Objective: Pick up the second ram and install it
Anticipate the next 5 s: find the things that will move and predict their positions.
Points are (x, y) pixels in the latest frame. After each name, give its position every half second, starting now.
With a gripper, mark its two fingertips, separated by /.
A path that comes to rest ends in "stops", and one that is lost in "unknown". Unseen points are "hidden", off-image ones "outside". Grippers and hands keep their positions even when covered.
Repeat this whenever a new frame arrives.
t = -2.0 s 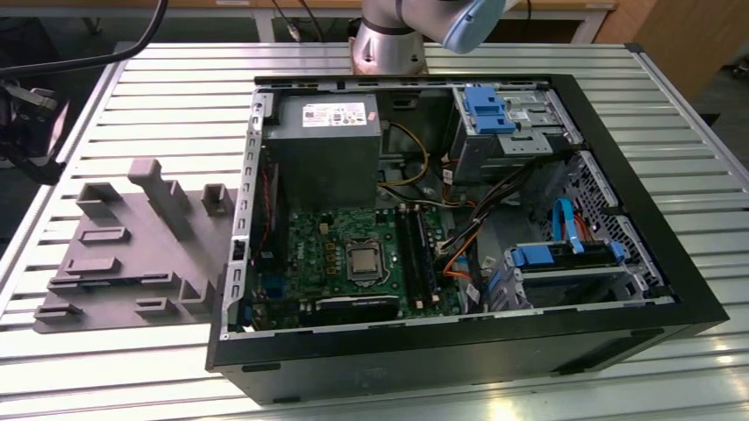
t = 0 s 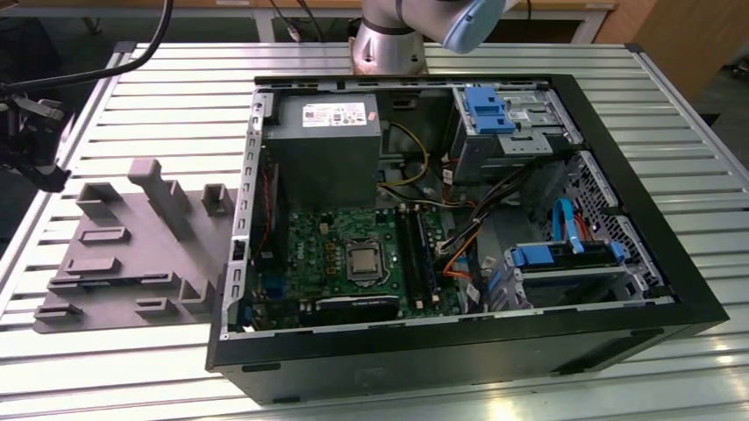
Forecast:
gripper: (59, 189)/(59, 189) (60, 191)/(59, 191) (60, 193)/(59, 193) (61, 195)/(60, 195) (62, 197)/(61, 197) (62, 200)/(62, 200) (63, 202)/(62, 202) (64, 204)/(63, 204) (65, 206)/(64, 206) stops

